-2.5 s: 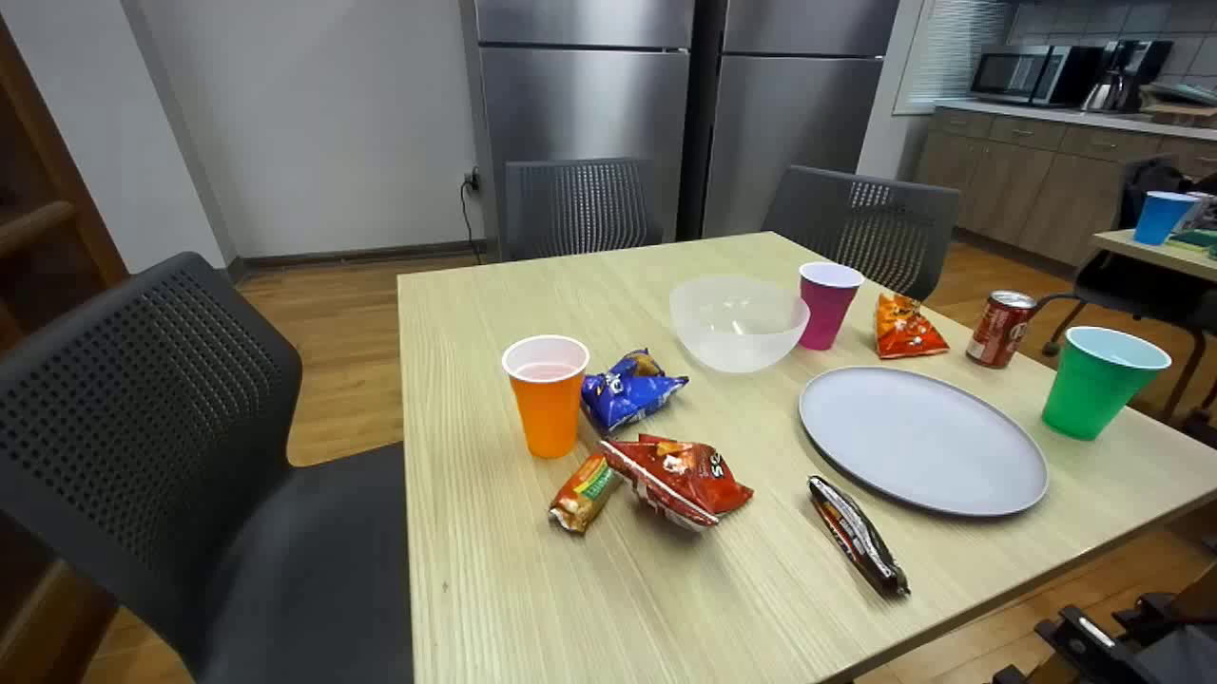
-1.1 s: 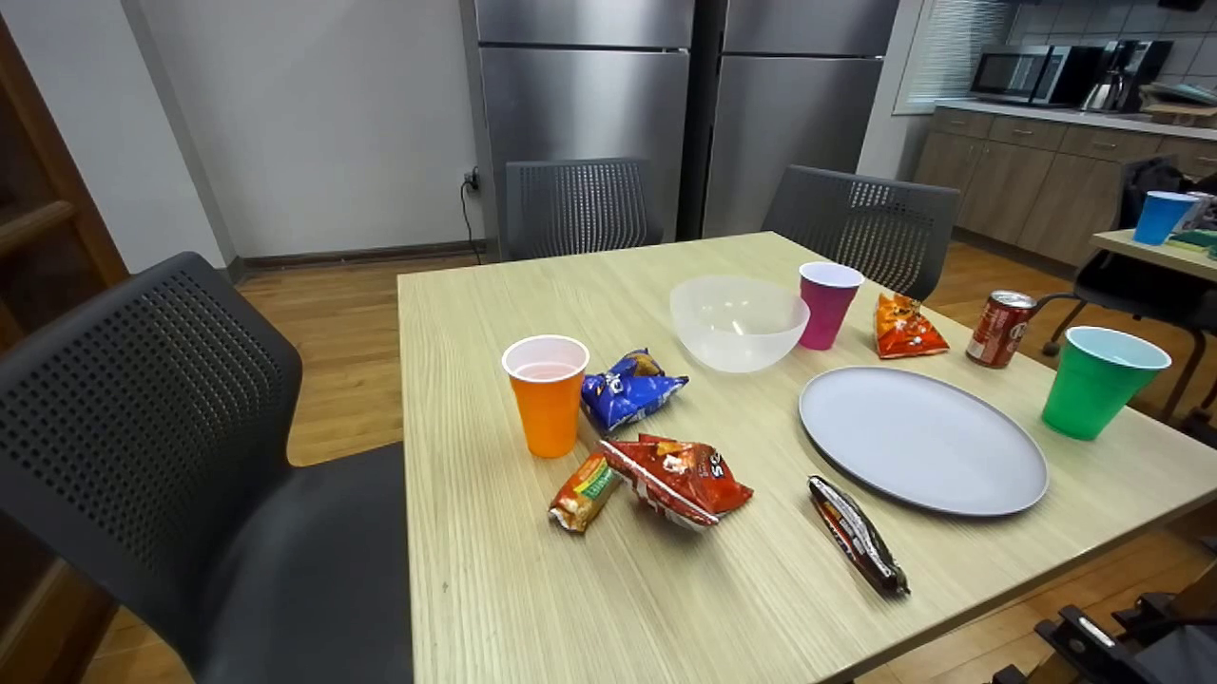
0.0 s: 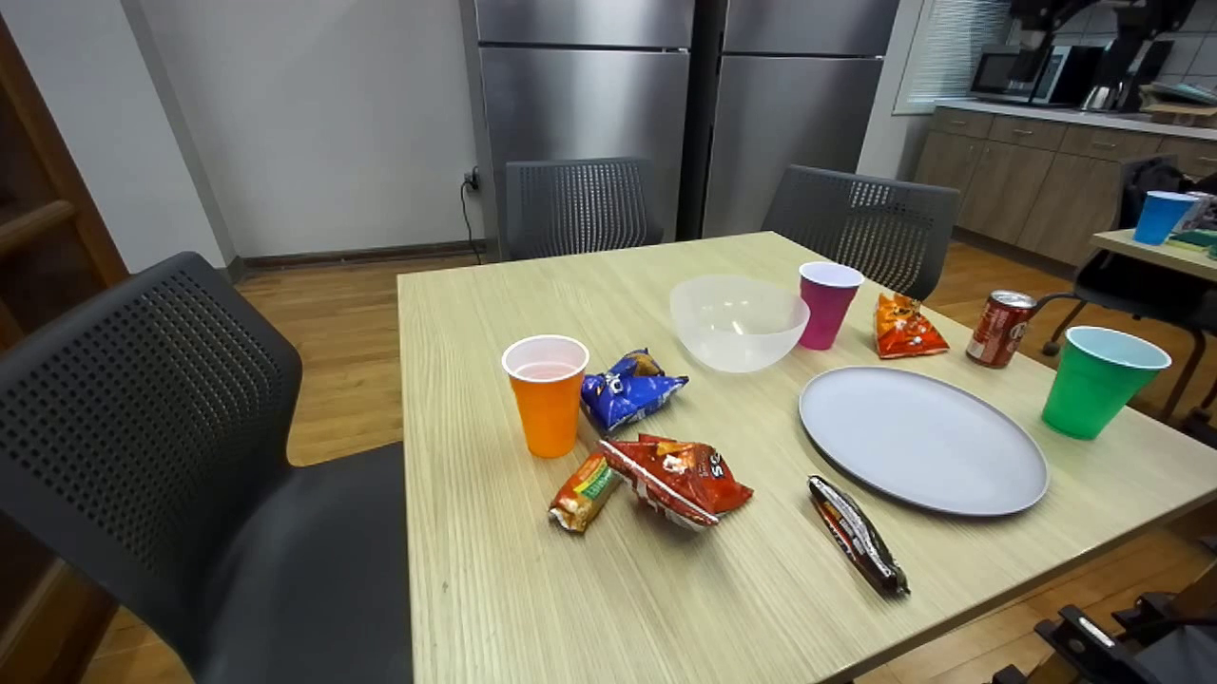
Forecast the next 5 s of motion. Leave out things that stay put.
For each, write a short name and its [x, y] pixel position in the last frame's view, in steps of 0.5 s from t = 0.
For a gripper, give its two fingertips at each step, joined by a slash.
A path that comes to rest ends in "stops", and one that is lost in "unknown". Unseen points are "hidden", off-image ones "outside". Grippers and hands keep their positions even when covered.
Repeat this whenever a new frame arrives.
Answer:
gripper: [1097, 86]/[1023, 83] [1039, 123]/[970, 119] [1004, 153]/[937, 152] [977, 184]/[909, 185] [958, 205]/[890, 206] [941, 223]/[872, 224] [926, 246]/[859, 247] [919, 263]/[852, 265] [911, 273]/[846, 274] [899, 279]/[836, 279] [882, 291]/[843, 292]

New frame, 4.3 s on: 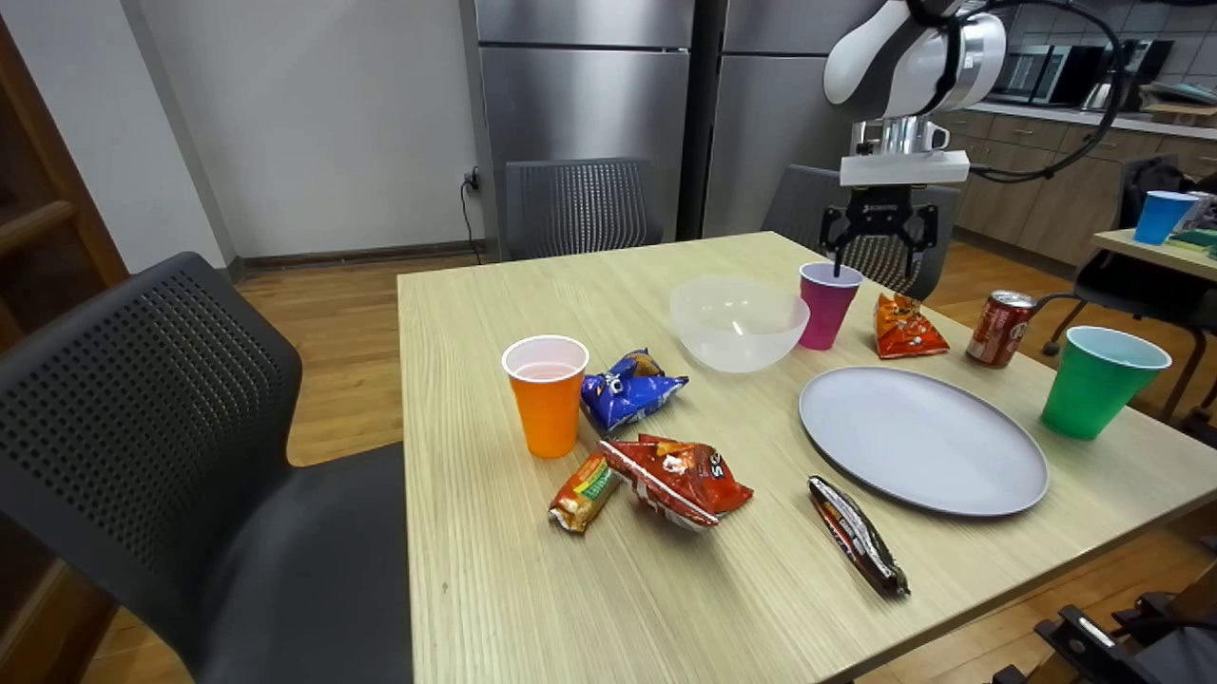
purple plastic cup: [827, 304] [827, 304] [829, 302] [833, 300] [844, 297] [865, 296] [892, 311] [901, 338] [890, 349] [882, 356] [880, 361]
gripper: [902, 277]/[839, 277] [888, 288]/[838, 288] [870, 294]/[856, 294] [862, 284]/[859, 284] [877, 279]/[873, 279] [899, 277]/[896, 277] [931, 295]/[927, 295] [944, 321]/[940, 321] [932, 339]/[928, 339] [923, 339]/[919, 338] [922, 345]/[918, 344]

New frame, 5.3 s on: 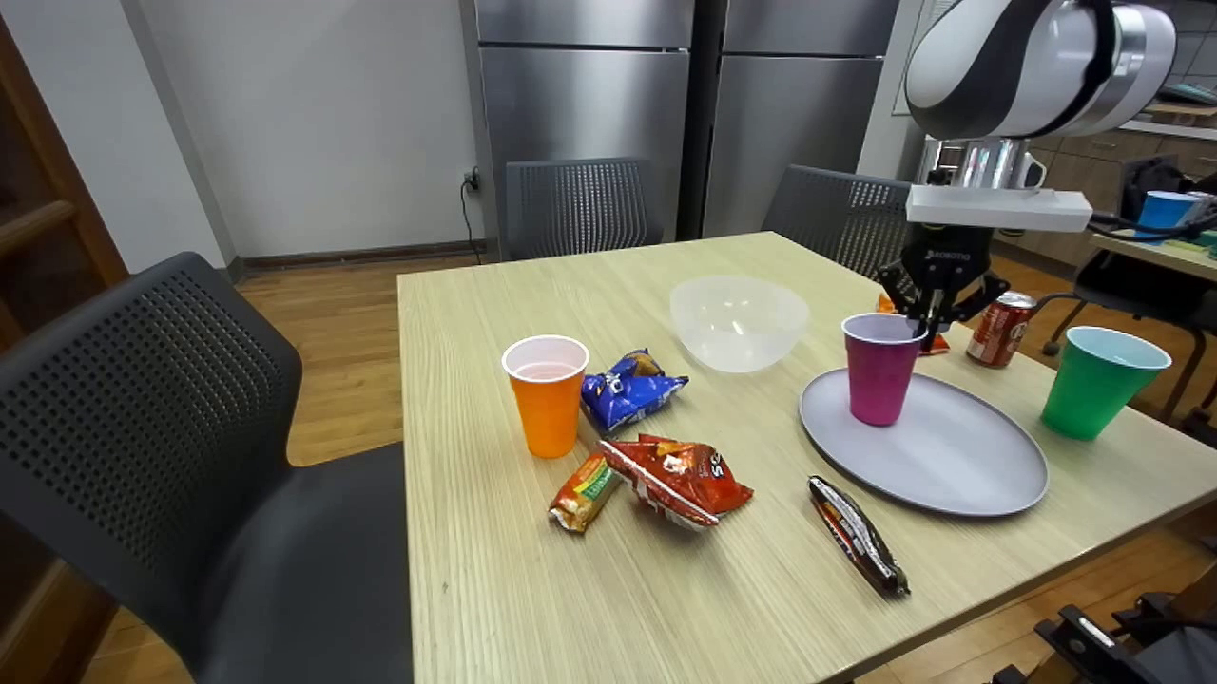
gripper: [924, 350]/[918, 350] [955, 349]/[902, 343] [1004, 315]/[917, 302] [1029, 273]/[942, 253] [1039, 264]/[952, 243] [1037, 265]/[951, 243] [1012, 263]/[933, 240] [980, 259]/[909, 238] [953, 268]/[889, 249] [945, 286]/[884, 270] [948, 300]/[888, 284]

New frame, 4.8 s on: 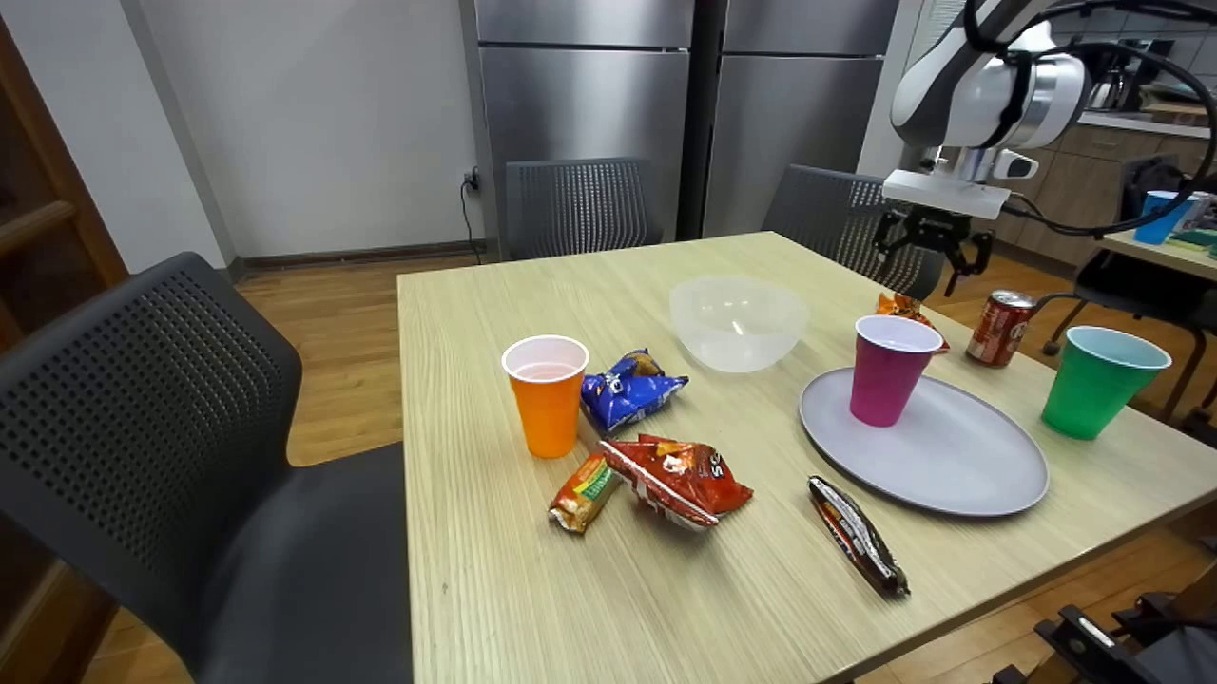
orange snack bag: [905, 329] [905, 329] [905, 329] [905, 329] [909, 329] [908, 322] [899, 306] [881, 282] [859, 262] [839, 256] [818, 262]
gripper: [946, 295]/[886, 279] [954, 307]/[893, 293] [964, 316]/[902, 302] [960, 321]/[901, 307] [936, 323]/[913, 317] [923, 318]/[922, 318] [914, 300]/[914, 300] [894, 271]/[893, 271] [871, 247]/[871, 247] [851, 243]/[850, 243] [831, 245]/[830, 245]

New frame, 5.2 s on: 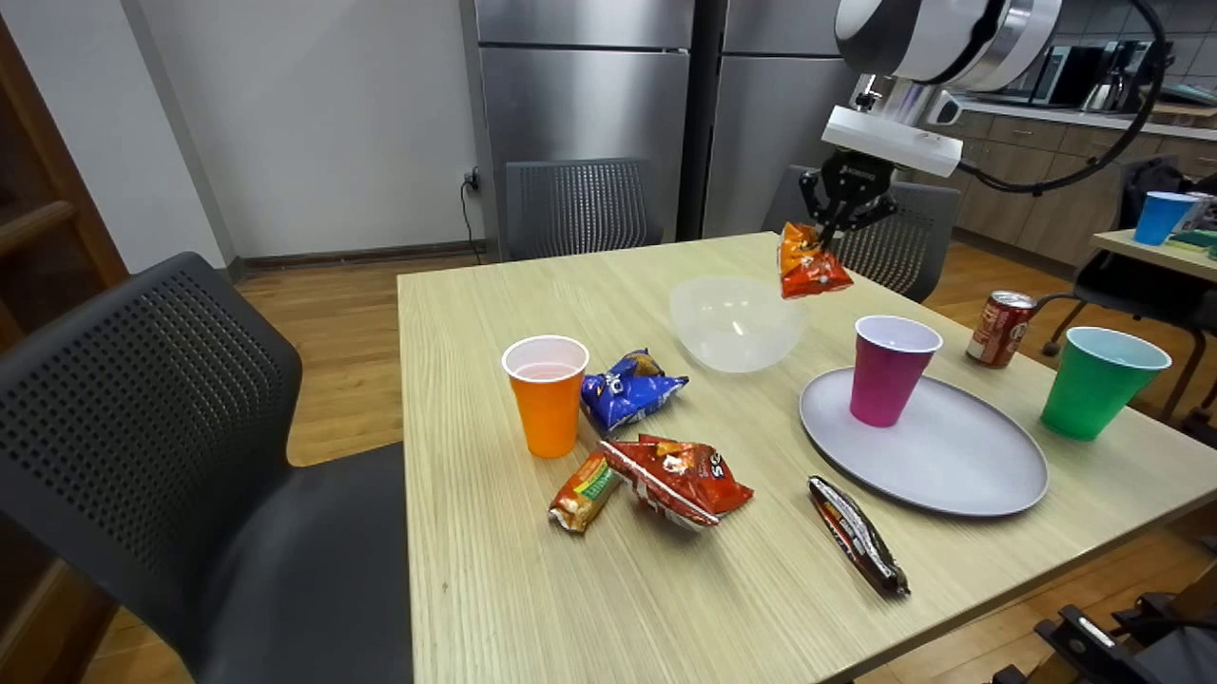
orange snack bag: [808, 266] [781, 277] [770, 287] [761, 303] [752, 312] [746, 320] [742, 324] stops
gripper: [819, 250]/[819, 250] [790, 261]/[789, 261] [780, 270]/[780, 270] [767, 286]/[766, 285] [757, 300]/[757, 300] [752, 308]/[751, 308] [760, 303]/[738, 300] [777, 276]/[723, 268] [769, 266]/[710, 260] [761, 280]/[700, 280] [764, 292]/[702, 295]

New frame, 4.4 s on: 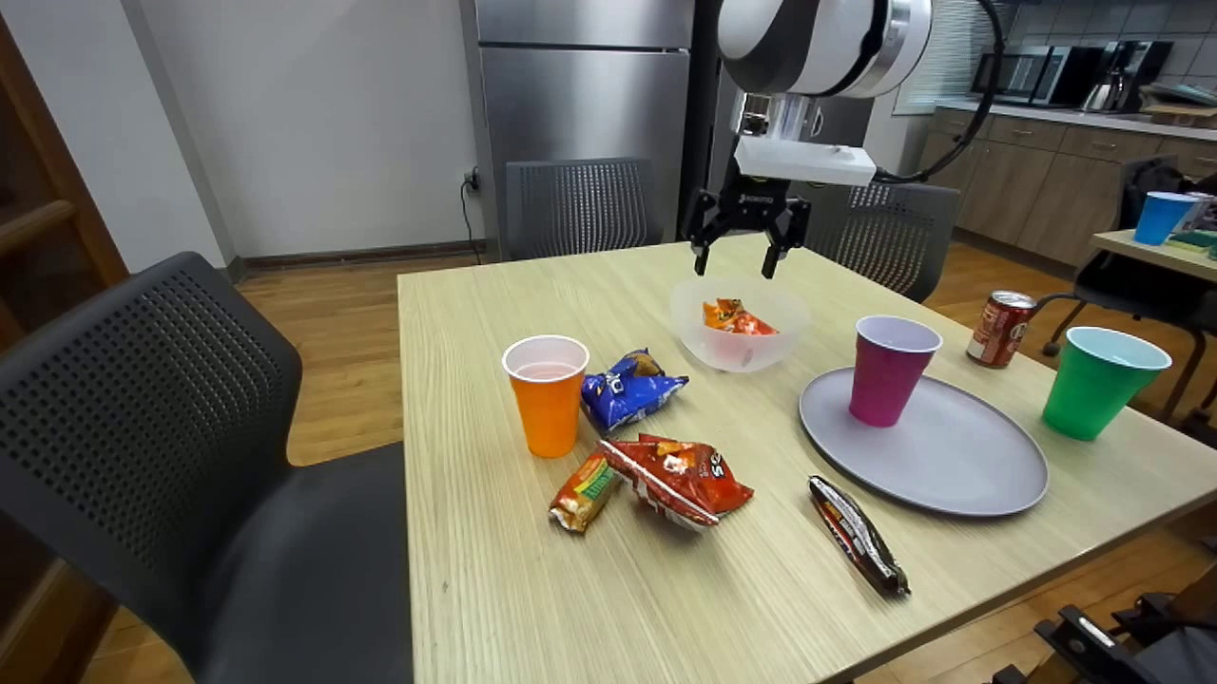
gripper: [762, 276]/[701, 275] [763, 291]/[701, 295] [763, 294]/[701, 297] [744, 305]/[680, 307] [711, 320]/[644, 319] [678, 338]/[611, 332] [659, 351]/[593, 341] [649, 366]/[585, 353] [635, 374]/[585, 363] [612, 371]/[600, 368] [606, 359]/[605, 359]

